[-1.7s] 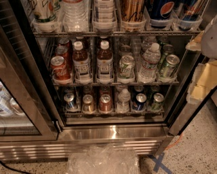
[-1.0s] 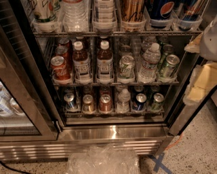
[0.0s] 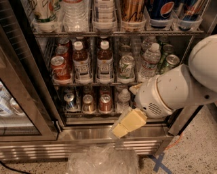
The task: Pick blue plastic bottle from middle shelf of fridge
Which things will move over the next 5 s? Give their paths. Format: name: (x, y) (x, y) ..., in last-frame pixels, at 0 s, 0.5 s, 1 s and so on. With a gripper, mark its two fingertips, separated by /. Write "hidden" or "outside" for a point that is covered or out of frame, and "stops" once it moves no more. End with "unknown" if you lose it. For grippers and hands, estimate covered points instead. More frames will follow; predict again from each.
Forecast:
robot gripper: (112, 136)/(130, 89) (100, 136)/(118, 89) (78, 138)/(98, 93) (54, 139)/(85, 99) (40, 137)/(77, 103) (33, 135)/(75, 106) (31, 131)/(74, 105) (29, 125)/(74, 103) (27, 122)/(76, 104) (34, 110)/(82, 96) (39, 101)/(86, 92)

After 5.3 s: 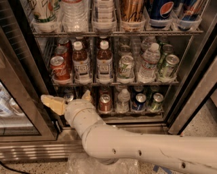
robot gripper: (42, 98)/(88, 90) (41, 95)/(88, 86) (42, 89)/(90, 77) (43, 86)/(92, 75) (44, 83)/(95, 76) (46, 82)/(95, 77) (50, 81)/(97, 77) (56, 78)/(98, 75) (58, 76)/(96, 73) (60, 73)/(94, 71) (63, 71)/(94, 68)

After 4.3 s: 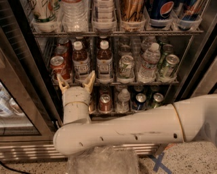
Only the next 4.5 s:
iced tea bottle with white cap: (81, 63) (81, 63) (81, 63) (81, 62) (81, 62) (80, 61) (78, 58) (76, 60) (74, 62) (76, 63)
robot gripper: (58, 74)/(94, 71) (62, 72)/(94, 69) (66, 69)/(94, 66) (69, 67)/(93, 64) (72, 66)/(91, 64) (72, 65)/(90, 63) (70, 63)/(89, 61) (67, 63)/(87, 60) (65, 65)/(86, 63) (66, 65)/(88, 63)

